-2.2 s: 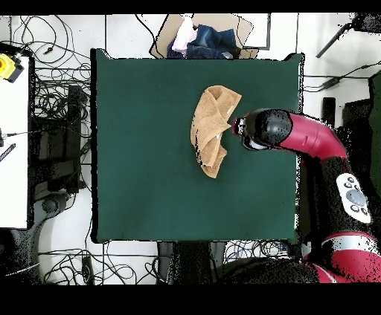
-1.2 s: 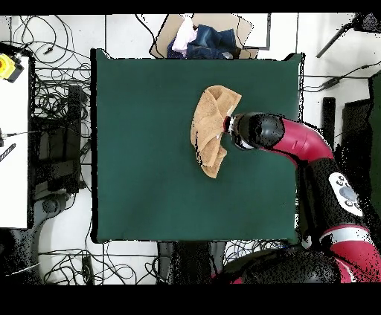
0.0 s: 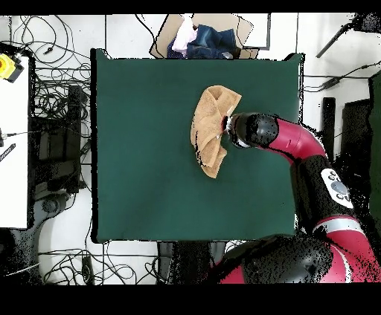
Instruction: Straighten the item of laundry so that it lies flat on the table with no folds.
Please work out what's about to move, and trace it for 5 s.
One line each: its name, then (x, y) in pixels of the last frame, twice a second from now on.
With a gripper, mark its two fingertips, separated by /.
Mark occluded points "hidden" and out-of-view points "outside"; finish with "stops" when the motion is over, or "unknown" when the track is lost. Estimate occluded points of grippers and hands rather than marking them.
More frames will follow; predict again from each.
gripper: (225, 123)/(235, 125) (222, 119)/(232, 120) (219, 118)/(229, 119) (219, 118)/(229, 119) (222, 118)/(226, 119) (223, 118)/(223, 118) (222, 116)/(222, 116) (218, 115)/(228, 116) (219, 117)/(229, 117) (219, 116)/(229, 116) (223, 106)/(233, 107)

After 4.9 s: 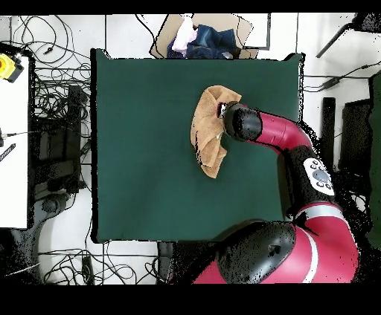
gripper: (224, 105)/(234, 106) (225, 110)/(235, 111) (224, 133)/(234, 133) (232, 134)/(243, 135) (235, 133)/(246, 133) (240, 133)/(250, 133) (244, 133)/(255, 133) (251, 133)/(262, 134) (250, 131)/(261, 132) (241, 126)/(251, 128) (235, 125)/(246, 127)

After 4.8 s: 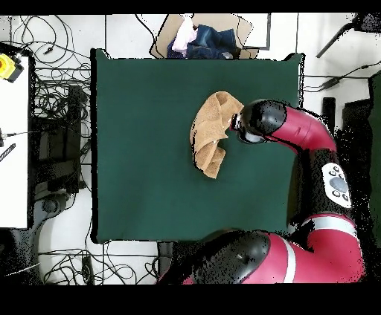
gripper: (237, 126)/(248, 128) (233, 125)/(243, 127) (231, 124)/(242, 125) (231, 123)/(242, 125) (232, 121)/(242, 122) (233, 117)/(244, 119) (229, 123)/(239, 124) (227, 123)/(237, 122) (229, 123)/(239, 122) (240, 128)/(251, 126) (243, 130)/(253, 128)

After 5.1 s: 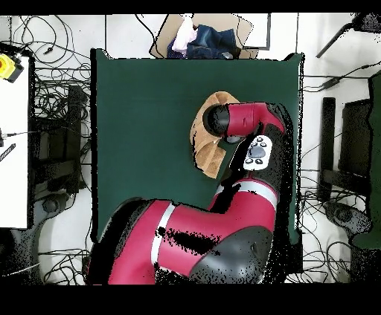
tan towel: (213, 131) (213, 131) (213, 131) (212, 131) (210, 130) (205, 128) (201, 127) (199, 128) (196, 128) (194, 129) (193, 131)
gripper: (243, 130)/(253, 128) (243, 130)/(253, 128) (238, 127)/(248, 127) (222, 125)/(232, 127) (212, 122)/(222, 124) (203, 118)/(212, 121) (191, 108)/(199, 111) (183, 104)/(191, 107) (173, 105)/(181, 107) (168, 107)/(176, 109) (163, 110)/(171, 112)

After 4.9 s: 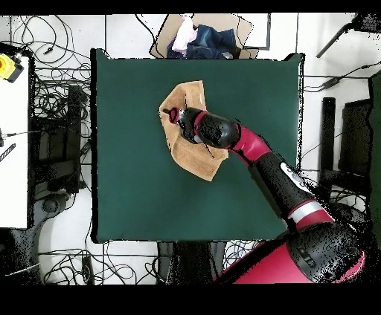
tan towel: (193, 131) (193, 131) (192, 132) (191, 132) (191, 134) (191, 141) (193, 146) (194, 147) (191, 149) (186, 152) (186, 152)
gripper: (165, 109)/(174, 111) (158, 114)/(163, 114) (161, 116)/(161, 116) (162, 117)/(162, 117) (163, 119)/(163, 119) (172, 154)/(172, 154) (179, 157)/(179, 157) (188, 151)/(188, 151) (188, 148)/(188, 148) (195, 143)/(195, 143) (212, 149)/(212, 149)

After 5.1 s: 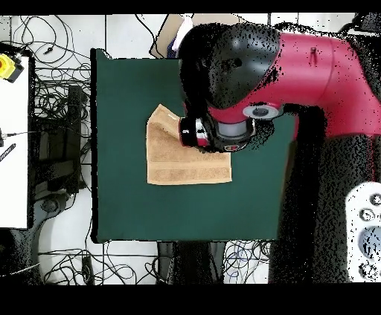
gripper: (216, 149)/(216, 149) (250, 134)/(250, 134) (279, 113)/(279, 113) (261, 131)/(261, 131) (253, 136)/(253, 136) (247, 132)/(247, 132) (245, 127)/(245, 127) (261, 117)/(261, 117) (263, 115)/(263, 115) (247, 119)/(247, 119) (239, 139)/(239, 139)

